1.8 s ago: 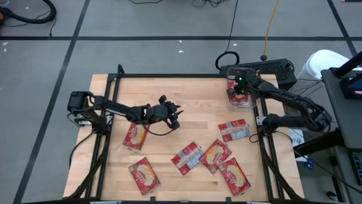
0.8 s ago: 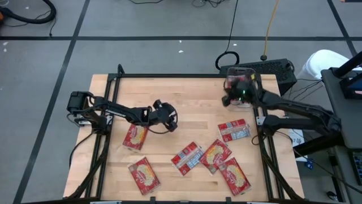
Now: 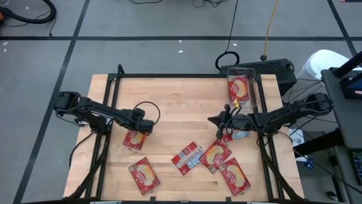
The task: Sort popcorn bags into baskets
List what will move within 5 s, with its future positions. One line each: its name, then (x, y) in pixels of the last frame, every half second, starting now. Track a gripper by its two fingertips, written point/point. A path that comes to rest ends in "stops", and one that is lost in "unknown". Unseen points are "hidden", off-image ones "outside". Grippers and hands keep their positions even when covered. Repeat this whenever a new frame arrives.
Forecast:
red popcorn bag: (136, 135) (137, 135) (137, 134) (146, 132) (155, 124) (162, 118) (163, 118) (161, 118) (163, 118) (164, 120) (166, 120)
robot's left gripper: (135, 124)/(140, 126) (128, 119)/(137, 123) (135, 122)/(140, 124) (149, 120)/(149, 120) (159, 108)/(159, 108) (162, 106)/(162, 106) (163, 107)/(163, 107) (163, 110)/(163, 110) (158, 116)/(159, 118) (157, 112)/(161, 120) (161, 119)/(162, 120)
robot's right gripper: (208, 119)/(208, 119) (205, 127)/(205, 127) (203, 126)/(203, 126) (204, 122)/(204, 122) (196, 123)/(196, 122) (174, 128)/(177, 122) (168, 128)/(170, 122) (169, 119)/(169, 118) (171, 120)/(171, 120) (173, 119)/(173, 119) (174, 119)/(174, 119)

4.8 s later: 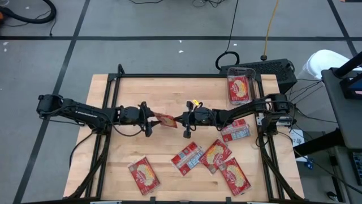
red popcorn bag: (165, 120) (167, 120) (168, 118) (175, 112) (200, 89) (216, 84) (231, 79) (236, 78) (236, 79) (236, 80) (237, 83)
robot's left gripper: (161, 116)/(162, 122) (163, 119)/(163, 120) (164, 118)/(164, 119) (162, 110)/(165, 118) (160, 108)/(164, 117) (160, 107)/(163, 114) (160, 107)/(163, 113) stops
robot's right gripper: (173, 119)/(173, 119) (175, 123)/(176, 119) (173, 122)/(174, 118) (181, 113)/(181, 113) (209, 87)/(209, 87) (235, 76)/(235, 76) (241, 81)/(241, 81) (239, 82)/(240, 82) (240, 81)/(241, 81) (241, 80)/(245, 78) (235, 80)/(240, 77)

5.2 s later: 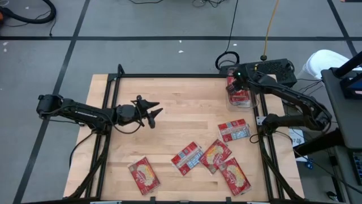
red popcorn bag with blue label: (188, 158) (188, 158) (188, 158) (188, 158) (188, 158) (188, 158) (188, 158) (188, 158) (188, 158) (192, 158) (195, 154)
robot's left gripper: (160, 103)/(163, 109) (161, 105)/(164, 111) (162, 110)/(164, 116) (162, 115)/(164, 121) (162, 118)/(164, 124) (161, 133)/(162, 139) (173, 156)/(173, 164) (171, 155)/(170, 165) (174, 157)/(172, 165) (177, 160)/(177, 161) (181, 155)/(181, 155)
robot's right gripper: (234, 83)/(237, 81) (238, 86)/(238, 86) (245, 87)/(246, 87) (234, 90)/(235, 90) (210, 119)/(210, 118) (201, 139)/(201, 138) (193, 156)/(193, 155) (194, 163)/(194, 161) (195, 162)/(195, 160) (197, 164)/(197, 160) (200, 162)/(200, 154)

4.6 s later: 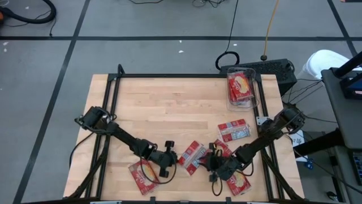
red popcorn bag with blue label: (193, 158) (196, 153) (198, 149) (198, 144) (197, 138) (215, 107) (231, 84) (235, 83) (237, 83) stops
robot's left gripper: (178, 160)/(178, 160) (182, 153)/(182, 153) (186, 143)/(186, 143) (186, 143)/(186, 143) (182, 132)/(184, 140) (183, 119)/(187, 128) (189, 114)/(192, 122) (190, 120)/(191, 128) (190, 125)/(191, 133) stops
robot's right gripper: (198, 163)/(199, 159) (200, 161)/(200, 152) (199, 152)/(201, 143) (198, 143)/(198, 141) (200, 137)/(200, 136) (218, 108)/(218, 108) (230, 86)/(230, 86) (237, 79)/(237, 79) (239, 83)/(239, 82) (239, 83)/(240, 82) (241, 82)/(243, 80)

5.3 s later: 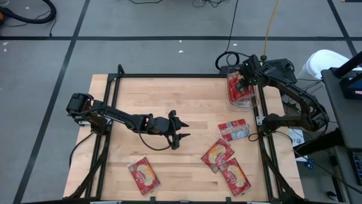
red popcorn bag: (144, 176) (144, 176) (144, 176) (144, 176) (144, 176) (144, 176) (144, 176) (144, 176) (144, 176) (150, 170) (156, 158)
robot's left gripper: (189, 126)/(190, 134) (189, 126)/(190, 134) (189, 126)/(190, 134) (189, 125)/(190, 133) (189, 125)/(190, 133) (185, 128)/(186, 136) (157, 144)/(159, 151) (142, 164)/(143, 172) (140, 167)/(142, 175) (145, 163)/(146, 169) (152, 149)/(153, 154)
robot's right gripper: (242, 81)/(246, 78) (242, 79)/(248, 75) (241, 88)/(243, 86) (240, 86)/(241, 86) (240, 85)/(240, 85) (229, 93)/(229, 93) (213, 124)/(213, 124) (204, 141)/(204, 141) (189, 146)/(189, 146) (178, 158)/(178, 158) (174, 159)/(174, 157)

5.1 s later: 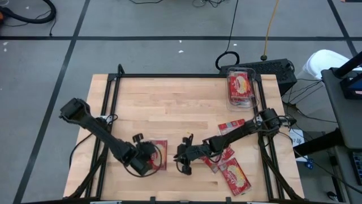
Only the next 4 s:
red popcorn bag: (157, 155) (157, 155) (158, 152) (159, 150) (159, 149) stops
robot's left gripper: (151, 148)/(152, 152) (153, 137)/(155, 142) (155, 133)/(156, 137) (157, 130)/(159, 134) (158, 130)/(160, 134) (158, 130)/(161, 134) (160, 132)/(162, 136) (156, 133)/(158, 137) (145, 139)/(148, 146)
robot's right gripper: (174, 160)/(174, 158) (175, 160)/(174, 153) (173, 157)/(170, 152) (170, 154)/(167, 149) (171, 152)/(168, 149) (170, 153)/(166, 150) (168, 152)/(166, 150) (167, 149)/(167, 149) (169, 149)/(169, 149)

